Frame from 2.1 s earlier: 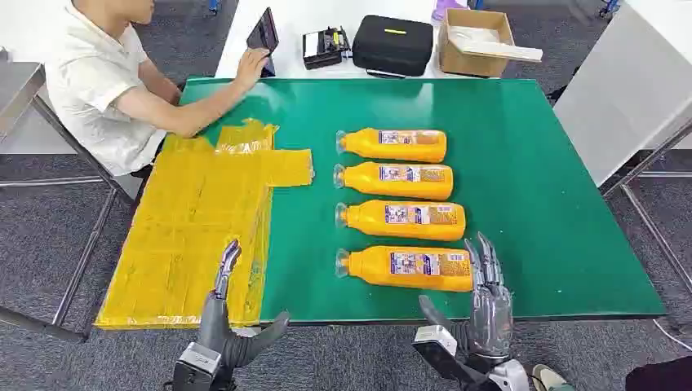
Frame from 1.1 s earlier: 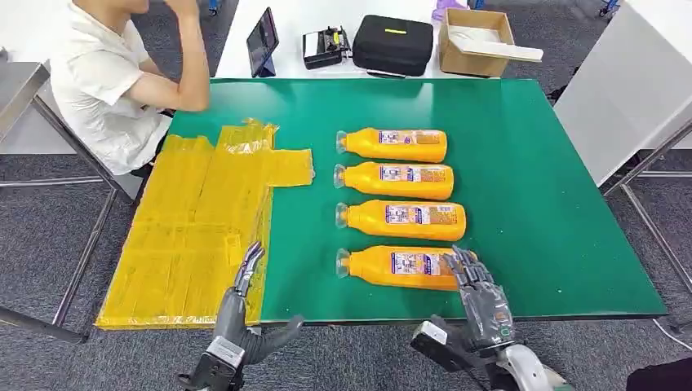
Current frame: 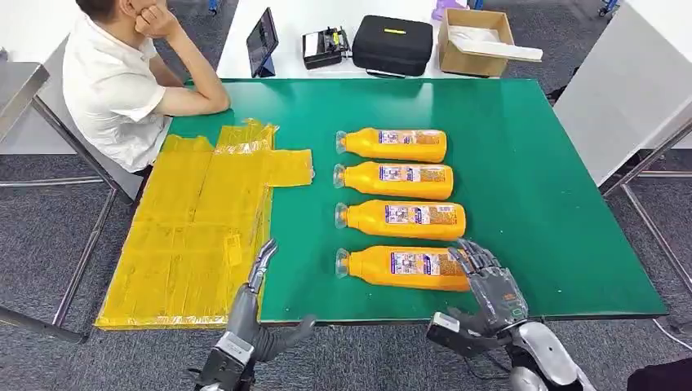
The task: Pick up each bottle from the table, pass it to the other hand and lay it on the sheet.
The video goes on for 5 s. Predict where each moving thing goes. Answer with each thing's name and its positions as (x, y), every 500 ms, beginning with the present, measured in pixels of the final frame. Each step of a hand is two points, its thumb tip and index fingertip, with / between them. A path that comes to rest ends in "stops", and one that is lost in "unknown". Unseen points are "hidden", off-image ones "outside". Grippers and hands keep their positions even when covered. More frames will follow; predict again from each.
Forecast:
orange bottle with clear cap: (409, 267) (409, 267) (406, 265) (404, 263) (402, 260) (400, 256) (398, 260) (389, 254) (384, 246) (367, 240) (337, 246)
left robot hand: (313, 318)/(274, 240) (319, 316)/(281, 238) (324, 319)/(287, 239) (326, 321)/(290, 240) (327, 322)/(292, 241) (329, 323)/(293, 242) (311, 301)/(268, 234) (295, 291)/(259, 241) (296, 297)/(273, 250) (305, 308)/(297, 255) (309, 299)/(297, 249)
right robot hand: (449, 310)/(449, 249) (440, 309)/(435, 247) (433, 298)/(430, 239) (431, 294)/(429, 238) (429, 288)/(428, 240) (426, 283)/(428, 244) (423, 293)/(429, 251) (415, 288)/(423, 245) (408, 281)/(417, 238) (394, 276)/(401, 232) (370, 280)/(373, 233)
person's right hand: (148, 13)/(140, 10) (150, 12)/(143, 10) (150, 16)/(143, 13) (150, 18)/(143, 15) (151, 19)/(143, 16) (151, 19)/(144, 16) (151, 19)/(144, 16) (147, 18)/(138, 16) (142, 20)/(133, 18) (137, 22)/(128, 18) (137, 22)/(128, 18)

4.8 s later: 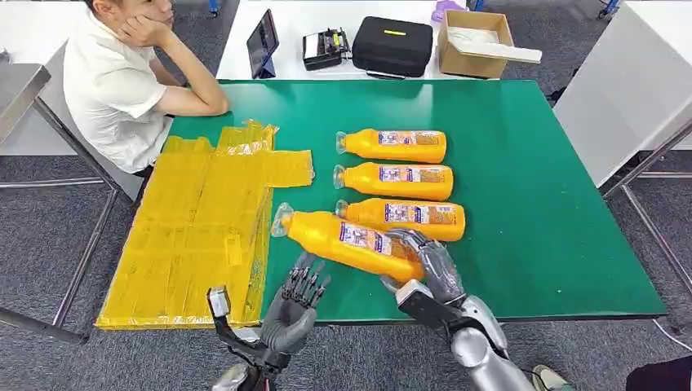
orange bottle with clear cap: (353, 243) (315, 249) (302, 256) (291, 254) (299, 256) (307, 258) (309, 256) (289, 240) (259, 223) (255, 225) (237, 239)
left robot hand: (313, 311)/(307, 253) (305, 280)/(281, 244) (297, 274)/(281, 224) (277, 266)/(266, 207) (287, 263)/(276, 210) (297, 260)/(285, 212) (304, 254)/(290, 212) (301, 241)/(272, 200) (294, 246)/(281, 195) (289, 248)/(288, 201) (270, 265)/(278, 225)
right robot hand: (383, 279)/(386, 232) (350, 282)/(355, 233) (338, 284)/(342, 244) (332, 284)/(335, 246) (336, 291)/(343, 239) (340, 297)/(351, 231) (345, 301)/(362, 224) (355, 296)/(379, 224) (358, 288)/(384, 217) (354, 287)/(379, 217) (347, 279)/(373, 207)

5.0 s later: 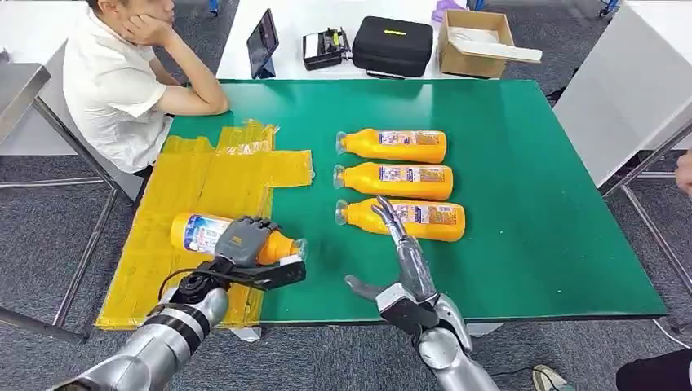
orange bottle with clear cap: (237, 239) (228, 237) (227, 237) (227, 238) (226, 239) (226, 240) (226, 240) (226, 240) (223, 158) (223, 136) (224, 136)
orange bottle with clear cap: (403, 219) (403, 219) (403, 219) (403, 219) (403, 219) (405, 221) (414, 230) (418, 233) (418, 234) (423, 224) (435, 231)
left robot hand: (270, 265)/(278, 225) (265, 262)/(269, 219) (268, 262)/(274, 217) (277, 255)/(279, 205) (292, 238)/(284, 179) (308, 230)/(285, 167) (310, 232)/(263, 175) (315, 233)/(264, 176) (319, 232)/(269, 174) (324, 235)/(274, 175) (331, 240)/(283, 178)
right robot hand: (347, 279)/(373, 207) (344, 281)/(369, 211) (343, 278)/(369, 209) (344, 275)/(370, 206) (349, 270)/(372, 202) (367, 265)/(379, 203) (413, 258)/(429, 203) (423, 257)/(438, 207) (426, 257)/(440, 206) (438, 247)/(450, 210) (452, 259)/(466, 222)
person's right hand: (140, 21)/(131, 17) (143, 22)/(134, 19) (145, 22)/(136, 20) (154, 23)/(146, 19) (174, 23)/(167, 14) (300, 102)/(304, 91) (348, 196)/(362, 193) (291, 222)/(306, 231) (256, 146)/(268, 158) (269, 95)/(277, 100) (293, 89)/(300, 94)

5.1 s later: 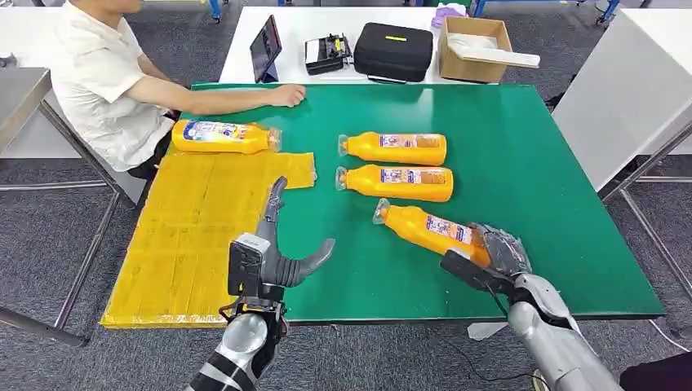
orange bottle with clear cap: (438, 233) (409, 237) (401, 224) (388, 219) (348, 231) (325, 237) (320, 236) (314, 232) (305, 222) (275, 216) (247, 213)
left robot hand: (332, 241)/(284, 178) (333, 245)/(315, 205) (339, 272)/(312, 224) (331, 268)/(295, 216) (336, 261)/(300, 205) (337, 258)/(311, 198) (334, 251)/(309, 192) (331, 244)/(300, 196) (329, 234)/(290, 196) (297, 235)/(278, 191) (265, 241)/(268, 188)
right robot hand: (454, 262)/(469, 225) (429, 273)/(435, 227) (419, 261)/(429, 215) (404, 259)/(416, 211) (373, 272)/(376, 219) (349, 279)/(351, 224) (343, 278)/(347, 224) (335, 279)/(344, 225) (339, 272)/(354, 203) (374, 243)/(408, 181) (405, 217)/(457, 165)

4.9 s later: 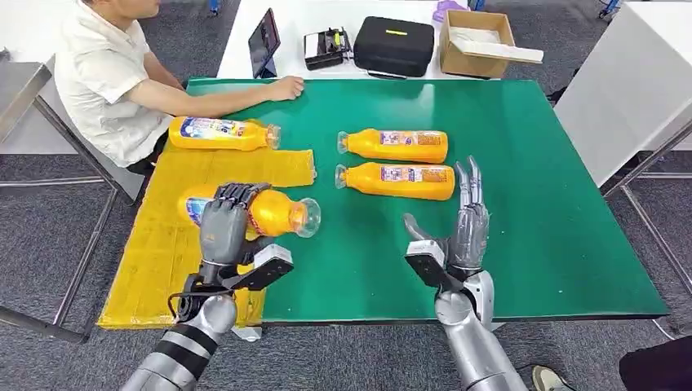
orange bottle with clear cap: (248, 212) (244, 219) (241, 227) (238, 234) (240, 243) stops
orange bottle with clear cap: (397, 180) (397, 180) (397, 180) (397, 180) (397, 180) (397, 180) (397, 180) (397, 180) (397, 180) (397, 180) (410, 221)
left robot hand: (265, 240)/(268, 186) (264, 246)/(268, 196) (263, 253)/(267, 206) (263, 259)/(267, 216) (264, 270)/(279, 214) (265, 269)/(282, 210) (279, 253)/(297, 200) (294, 240)/(314, 193) (309, 227)/(330, 187) (334, 242)/(302, 171) (320, 242)/(261, 175)
right robot hand: (407, 216)/(458, 164) (400, 219)/(452, 166) (394, 221)/(446, 169) (388, 224)/(440, 171) (388, 220)/(441, 167) (385, 221)/(437, 169) (387, 228)/(432, 177) (385, 242)/(406, 191) (383, 255)/(381, 205) (394, 246)/(422, 191) (428, 245)/(452, 187)
person's right hand: (297, 81)/(304, 86) (297, 81)/(304, 86) (297, 81)/(304, 86) (297, 81)/(304, 86) (298, 82)/(305, 88) (298, 83)/(305, 88) (297, 81)/(304, 87) (298, 82)/(304, 87) (298, 82)/(305, 88) (330, 126)/(341, 134) (353, 207)/(369, 201)

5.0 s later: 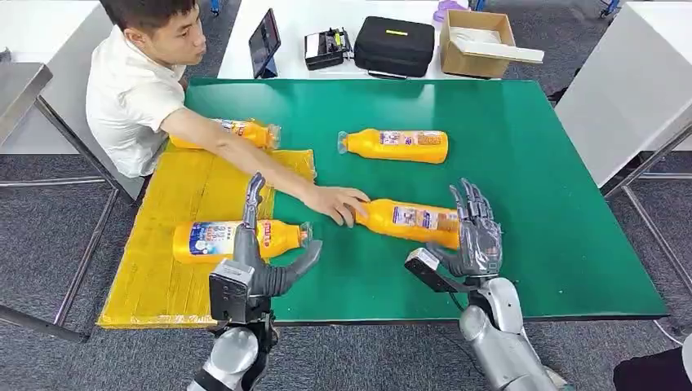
orange bottle with clear cap: (241, 241) (233, 234) (226, 206) (223, 171) stops
orange bottle with clear cap: (410, 221) (414, 227) (415, 229) (413, 228) (411, 227) (415, 221) (420, 216) (423, 212) (410, 205) (387, 199) (346, 216)
left robot hand: (320, 242)/(261, 175) (323, 245)/(265, 178) (328, 250)/(271, 182) (334, 252)/(279, 184) (338, 252)/(284, 182) (345, 253)/(293, 181) (349, 254)/(300, 181) (345, 250)/(292, 180) (347, 256)/(305, 196) (356, 262)/(321, 204) (353, 244)/(307, 197)
right robot hand: (428, 245)/(452, 187) (436, 256)/(457, 206) (437, 260)/(456, 213) (428, 255)/(445, 206) (421, 252)/(437, 202) (425, 242)/(442, 203) (432, 237)/(449, 205) (438, 243)/(450, 208) (420, 241)/(434, 204) (396, 237)/(413, 197) (358, 251)/(370, 207)
person's right hand: (353, 207)/(369, 201) (304, 217)/(318, 222) (271, 193)/(282, 206) (280, 116)/(287, 127) (300, 84)/(306, 90) stops

